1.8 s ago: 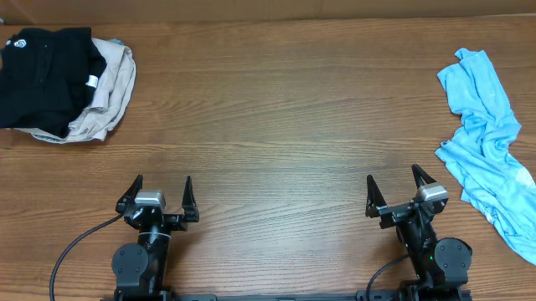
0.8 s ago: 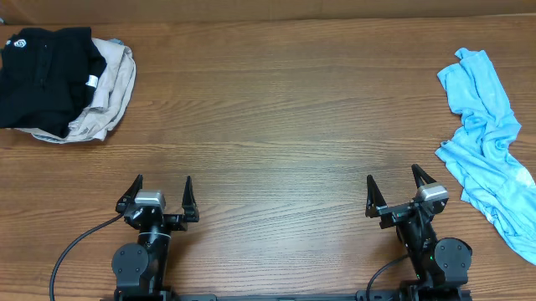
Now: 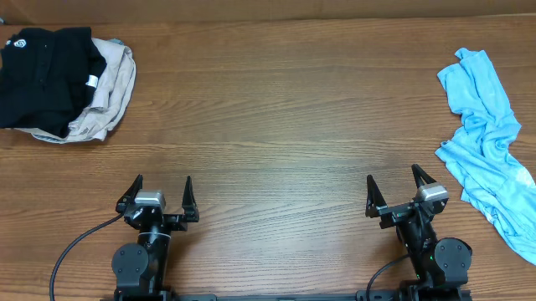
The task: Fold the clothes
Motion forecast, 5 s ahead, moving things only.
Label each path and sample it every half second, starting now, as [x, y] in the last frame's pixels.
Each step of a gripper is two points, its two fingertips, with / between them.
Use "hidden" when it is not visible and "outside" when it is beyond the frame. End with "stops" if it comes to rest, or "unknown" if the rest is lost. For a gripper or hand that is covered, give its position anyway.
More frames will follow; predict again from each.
robot's left gripper: [144, 177]/[189, 179] [144, 177]/[189, 179] [144, 178]/[189, 179] [144, 177]/[189, 178] [144, 177]/[189, 178] [144, 178]/[189, 178] [144, 177]/[189, 178] [147, 177]/[191, 178] [149, 164]/[195, 172] [157, 104]/[203, 114] [188, 74]/[228, 88]
robot's right gripper: [368, 177]/[411, 166] [368, 177]/[411, 166] [368, 177]/[411, 166] [368, 177]/[411, 166] [368, 177]/[411, 166] [368, 177]/[411, 166] [367, 178]/[410, 166] [357, 184]/[397, 165] [368, 184]/[412, 162] [381, 172]/[430, 153] [366, 141]/[408, 136]

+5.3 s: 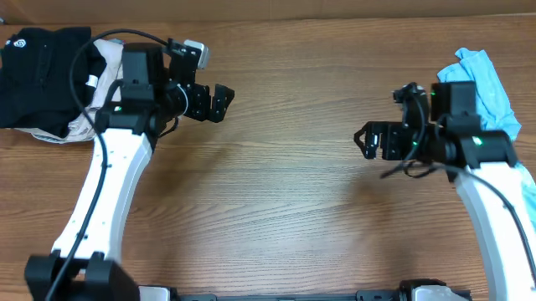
light blue T-shirt: [491, 154] [491, 154] [491, 154] [491, 154] [491, 154] [491, 154] [491, 154] [491, 154] [481, 150] [456, 142] [357, 138]
robot's left gripper: [196, 85]/[233, 96] [199, 97]/[234, 106] [191, 95]/[225, 104] [193, 96]/[222, 103] [206, 92]/[209, 93] [206, 91]/[209, 92] [192, 90]/[205, 92] [184, 93]/[214, 98] [184, 94]/[215, 98] [191, 87]/[205, 89] [160, 61]/[176, 61]
robot's right gripper: [353, 139]/[391, 139] [416, 99]/[454, 115] [462, 135]/[485, 156] [470, 165]/[477, 172] [450, 173]/[450, 173] [393, 136]/[393, 136] [327, 136]/[342, 140] [440, 115]/[466, 137] [460, 148]/[477, 162] [441, 141]/[442, 141] [354, 111]/[355, 111]

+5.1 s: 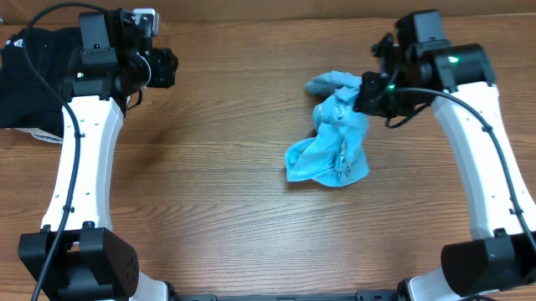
light blue T-shirt: [333, 137] [394, 140] [397, 142] [397, 142] [397, 142] [396, 140] [344, 116] [298, 107] [288, 114] stops
robot's left gripper: [159, 64]/[177, 64] [192, 70]/[214, 76] [299, 91]/[318, 108] [340, 93]/[357, 107] [349, 112]/[360, 121] [343, 102]/[343, 102] [276, 9]/[277, 10] [239, 20]/[240, 20] [210, 55]/[219, 58] [177, 60]/[201, 62] [202, 56]/[233, 60]
robot's right gripper: [358, 106]/[361, 107] [428, 106]/[457, 124] [449, 107]/[477, 131] [449, 107]/[477, 130] [449, 107]/[477, 130] [448, 110]/[476, 133] [421, 109]/[448, 127] [370, 114]/[398, 125] [367, 118]/[395, 128] [366, 113]/[394, 123] [332, 116]/[361, 121]

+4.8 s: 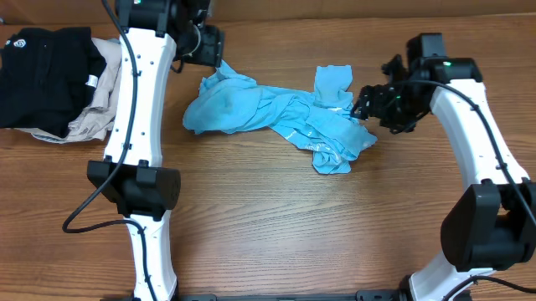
light blue T-shirt: [286, 115] [286, 115] [286, 115] [286, 115] [286, 115] [286, 115] [289, 115] [310, 112] [329, 111] [330, 110] [325, 106]
robot's left gripper: [195, 56]/[224, 58] [201, 57]/[234, 60] [200, 55]/[235, 59] [200, 54]/[236, 58] [200, 52]/[236, 56] [196, 49]/[234, 54] [193, 50]/[228, 54] [188, 53]/[222, 58] [227, 87]/[256, 98] [260, 115]/[281, 128] [272, 122]/[276, 125]
robot's right gripper: [349, 115]/[377, 123] [326, 114]/[356, 116] [324, 116]/[354, 117] [325, 120]/[358, 118] [312, 122]/[341, 116] [303, 126]/[324, 118] [348, 122]/[350, 122] [408, 92]/[408, 92] [430, 89]/[431, 90] stops

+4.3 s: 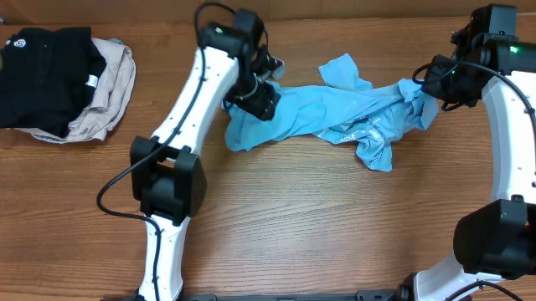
light blue T-shirt: [332, 111] [327, 108] [322, 104] [317, 100] [311, 112] [306, 124] [305, 132] stops
robot's left gripper: [248, 106]/[272, 118] [272, 127]/[281, 135] [265, 119]/[265, 119] [191, 57]/[191, 57] [175, 25]/[176, 25] [131, 21]/[131, 21] [163, 34]/[163, 34] [203, 27]/[207, 27] [178, 18]/[222, 25] [152, 30]/[206, 39] [171, 56]/[219, 63]
robot's right gripper: [429, 90]/[430, 90] [429, 92]/[429, 92] [429, 93]/[429, 93] [431, 97]/[431, 97] [468, 93]/[469, 93] [492, 137]/[492, 137] [487, 115]/[487, 115] [453, 68]/[454, 68] [453, 50]/[484, 67] [484, 62]/[533, 83] [428, 134]/[464, 154]

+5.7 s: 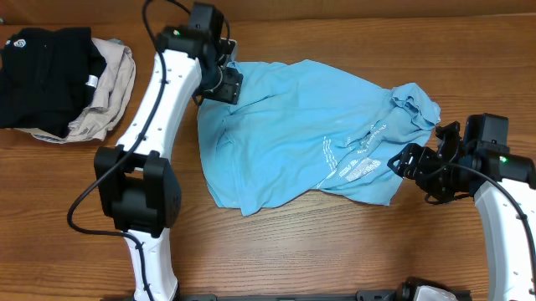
light blue T-shirt: [307, 134] [307, 134] [307, 134] [307, 134] [307, 134] [307, 134] [307, 134] [310, 129] [316, 117] [309, 112] [306, 110]
robot's left gripper: [210, 93]/[237, 98] [228, 96]/[250, 101] [241, 105]/[249, 107] [239, 54]/[240, 54] [234, 70]/[246, 73] [233, 89]/[245, 92] [234, 94]/[246, 97] [239, 93]/[239, 93] [223, 15]/[223, 15] [190, 65]/[228, 71] [195, 116]/[227, 119]
robot's right gripper: [388, 164]/[415, 181] [389, 163]/[417, 179] [390, 163]/[417, 179] [390, 164]/[417, 180] [386, 167]/[413, 184] [386, 168]/[413, 185] [386, 168]/[413, 185] [386, 167]/[413, 184] [387, 162]/[414, 179] [365, 164]/[391, 176] [343, 168]/[368, 179]

